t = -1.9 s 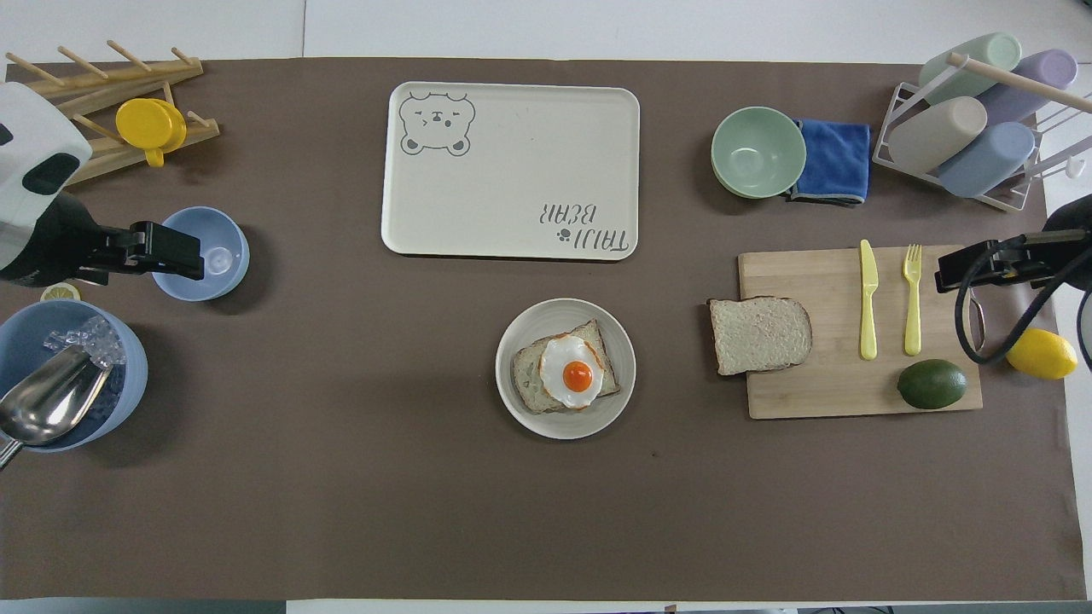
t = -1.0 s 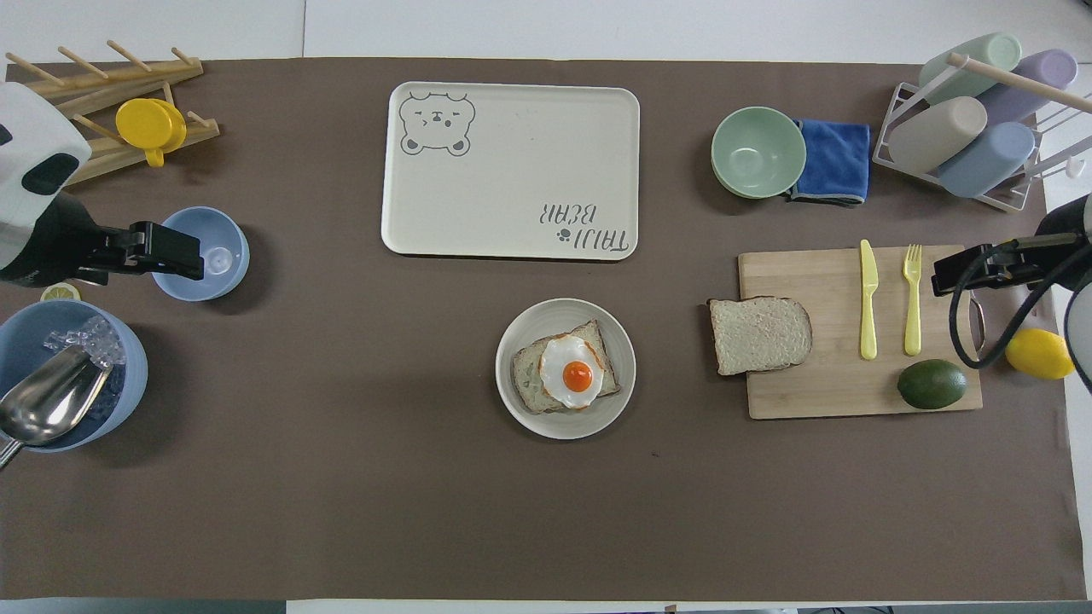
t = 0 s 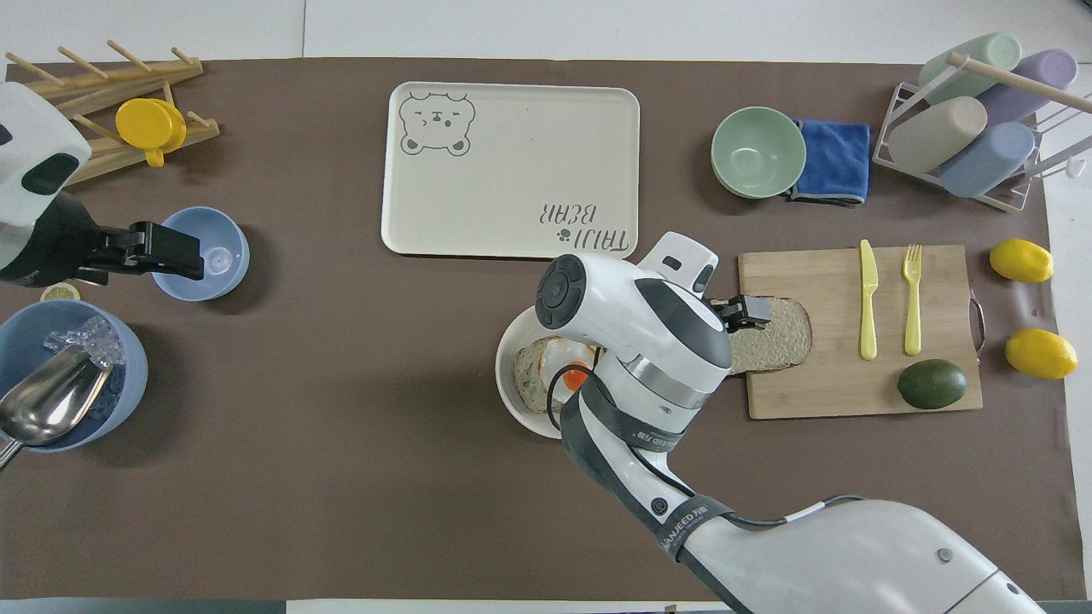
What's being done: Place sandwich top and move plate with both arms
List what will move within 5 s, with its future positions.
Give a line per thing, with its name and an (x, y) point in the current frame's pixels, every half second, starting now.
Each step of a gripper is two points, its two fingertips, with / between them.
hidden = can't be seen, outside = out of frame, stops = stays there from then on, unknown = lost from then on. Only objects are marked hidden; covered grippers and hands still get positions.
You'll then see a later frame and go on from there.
plain bread slice: (759, 334) (759, 334) (759, 334) (759, 334) (759, 338) (774, 351) (701, 414) (595, 373) (583, 372) (571, 369) (561, 368)
robot's left gripper: (193, 266)/(102, 272) (183, 265)/(92, 273) (183, 264)/(92, 272) (183, 262)/(92, 270) (183, 261)/(92, 269) (183, 260)/(92, 268) (182, 260)/(91, 268) (138, 243)/(47, 258) (132, 242)/(41, 257) (139, 243)/(49, 258) (146, 245)/(56, 259)
robot's right gripper: (760, 317)/(700, 333) (754, 322)/(696, 334) (757, 335)/(699, 345) (765, 345)/(715, 354) (751, 354)/(738, 356) (760, 379)/(753, 379) (634, 439)/(628, 438) (593, 394)/(587, 394) (575, 396)/(569, 396) (555, 390)/(549, 391) (547, 385)/(519, 385)

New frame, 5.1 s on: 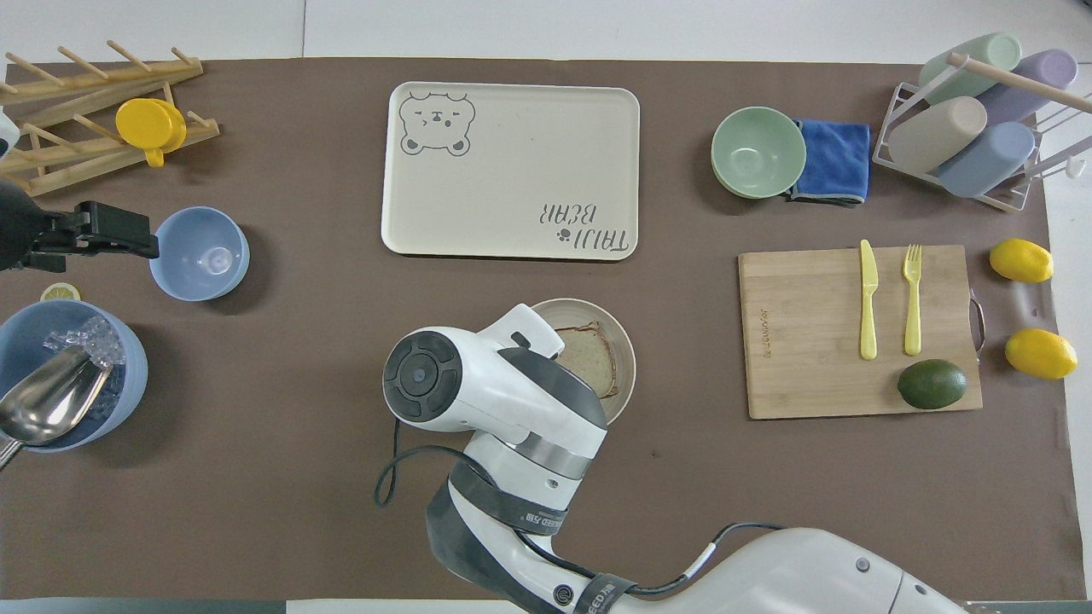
plain bread slice: (560, 368) (560, 368) hidden (560, 368) (560, 368) (560, 368) (560, 368) (560, 368) (560, 368) (563, 364) (553, 327)
round white plate: (565, 368) (565, 368) (565, 368) (565, 368) (565, 368) (565, 368) (565, 368) (565, 368) (565, 369) (566, 366) (556, 329)
bread slice with fried egg: (565, 367) (565, 367) hidden (565, 367) (565, 367) (565, 367) (565, 367) (565, 367) (565, 367) (566, 365) (556, 329)
robot's left gripper: (146, 245)/(57, 259) (158, 247)/(71, 260) (263, 272)/(187, 282) (405, 310)/(339, 317) (470, 337)/(408, 338) (497, 362)/(438, 361) (509, 370)/(457, 372) (509, 373)/(474, 376) (505, 377)/(492, 379) (503, 378)/(501, 378) (487, 340)/(485, 341)
robot's right gripper: (547, 386)/(513, 386) (562, 357)/(517, 355) (714, 292)/(637, 286) (954, 262)/(861, 256) (1067, 272)/(964, 279) (1017, 288)/(924, 295) (1023, 292)/(930, 296) (1040, 288)/(947, 295) (1061, 287)/(968, 292) (1076, 284)/(982, 283) (1076, 285)/(982, 284)

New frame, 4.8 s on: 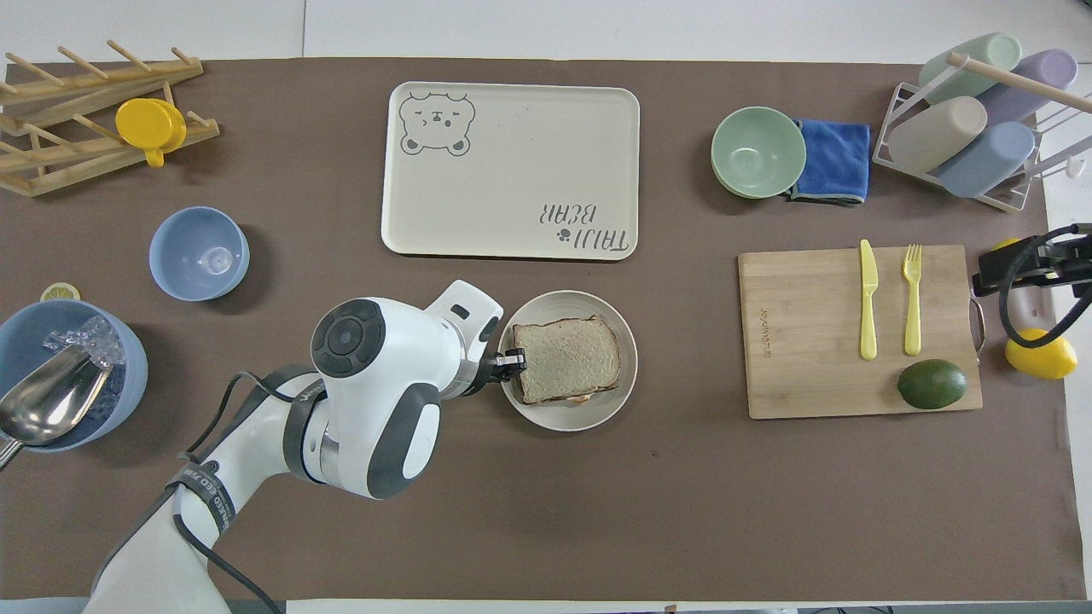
plain bread slice: (567, 358) (533, 279) (519, 193) (514, 179) stops
round white plate: (568, 360) (538, 283) (526, 200) (519, 184) stops
bread slice with fried egg: (568, 360) (538, 283) (526, 200) (519, 184) stops
robot's left gripper: (504, 370)/(502, 370) (453, 268)/(451, 269) (458, 206)/(456, 207) (456, 204)/(455, 205) (463, 210)/(462, 211) (459, 193)/(429, 211) (358, 150)/(300, 182) (252, 179)/(174, 209) (160, 251)/(68, 272) (188, 283)/(97, 293) (195, 278)/(104, 287)

